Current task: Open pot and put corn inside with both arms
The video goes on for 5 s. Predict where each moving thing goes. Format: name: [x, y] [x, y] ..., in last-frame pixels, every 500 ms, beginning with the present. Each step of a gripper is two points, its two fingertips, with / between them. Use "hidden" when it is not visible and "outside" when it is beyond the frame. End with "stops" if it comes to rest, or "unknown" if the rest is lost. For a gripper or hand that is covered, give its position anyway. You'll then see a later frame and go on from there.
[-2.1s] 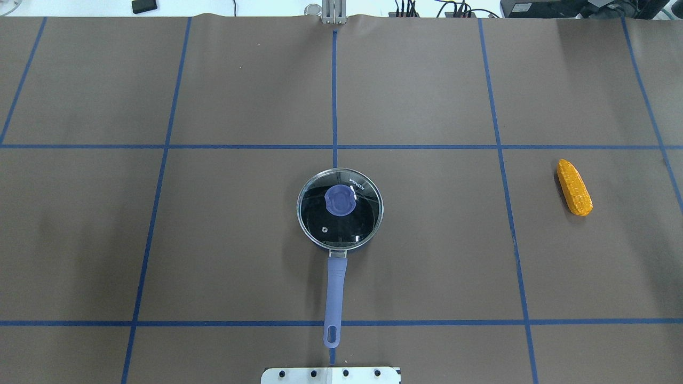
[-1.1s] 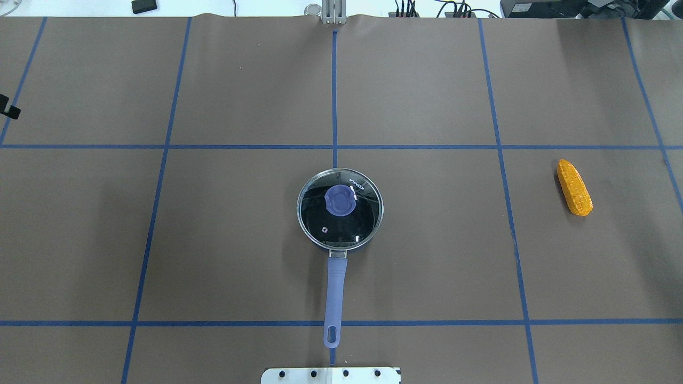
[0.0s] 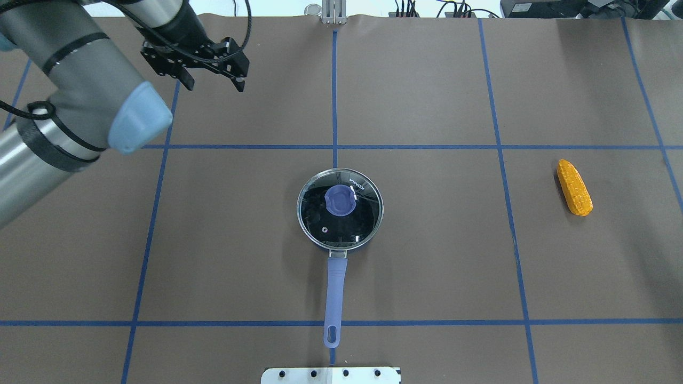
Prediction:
glass lid with blue knob: [339, 209] [339, 209] [339, 209] [339, 209] [339, 209] [339, 209] [339, 209] [341, 208] [344, 205] [308, 190] [260, 171]
robot's left gripper: [194, 86]/[241, 88] [270, 125]/[318, 128] [303, 154]/[350, 158] [318, 177]/[363, 183] [316, 185]/[360, 191] [315, 194]/[358, 199] [319, 198]/[359, 202] [326, 199]/[356, 202] [329, 199]/[359, 201] [306, 183]/[337, 187] [245, 160]/[276, 166]
robot's right gripper: outside outside [670, 154]/outside [666, 155]/outside [666, 156]/outside [665, 157]/outside [664, 158]/outside [663, 158]/outside [655, 162]/outside [619, 178]/[656, 166] [578, 193]/[613, 180]

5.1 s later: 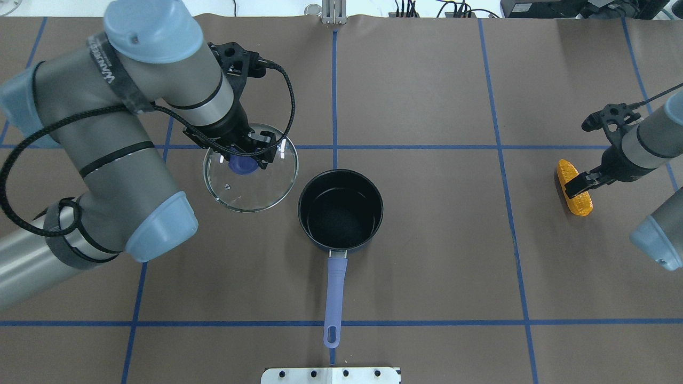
glass lid with blue knob: [251, 167] [215, 152] [194, 145] [185, 146] [161, 147] [133, 153] [117, 162] [109, 164] [107, 164] [107, 164] [102, 169]
yellow corn cob: [574, 188] [574, 188] [567, 184] [555, 177] [518, 161] [445, 164] [372, 197] [348, 208] [343, 210] [341, 211] [338, 216]
robot's left gripper: [232, 155]/[263, 162] [184, 133]/[214, 142] [177, 130]/[207, 139] [171, 131]/[200, 141] [143, 132]/[170, 144] [113, 138]/[139, 151] [97, 149]/[121, 163] [88, 149]/[112, 163] [87, 149]/[111, 163] [88, 150]/[112, 164] [84, 154]/[107, 167]
robot's right gripper: [569, 194]/[604, 181] [559, 197]/[593, 184] [562, 200]/[590, 189] [554, 190]/[569, 184] [511, 172]/[526, 167] [436, 174]/[454, 171] [359, 207]/[378, 202] [333, 226]/[353, 221] [335, 220]/[354, 214] [332, 220]/[351, 215] [319, 208]/[357, 198]

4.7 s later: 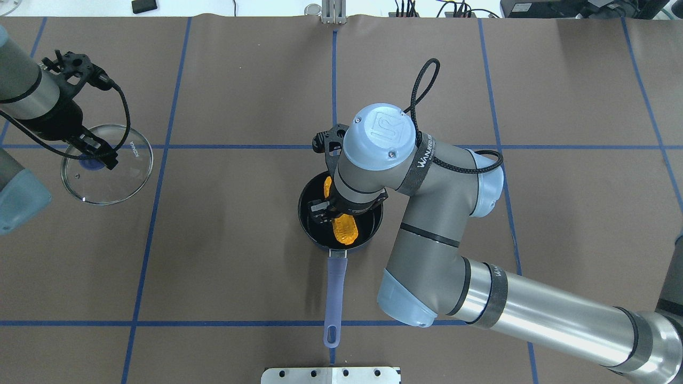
glass lid with blue knob: [107, 164] [100, 173] [101, 190] [107, 187] [112, 186] [117, 190] stops
robot's left gripper: [88, 150]/[112, 164] [78, 160]/[101, 174] [83, 176]/[104, 188] [94, 172]/[114, 183] [94, 172]/[115, 183] [88, 166]/[117, 183] [45, 132]/[79, 145] outside outside outside outside
robot's right gripper: [330, 220]/[350, 214] [319, 195]/[362, 185] [324, 178]/[367, 169] [327, 179]/[370, 169] [329, 179]/[371, 169] [331, 176]/[374, 165] [350, 159]/[392, 149] [383, 132]/[425, 125] [422, 101]/[466, 95] [566, 46]/[617, 37] outside

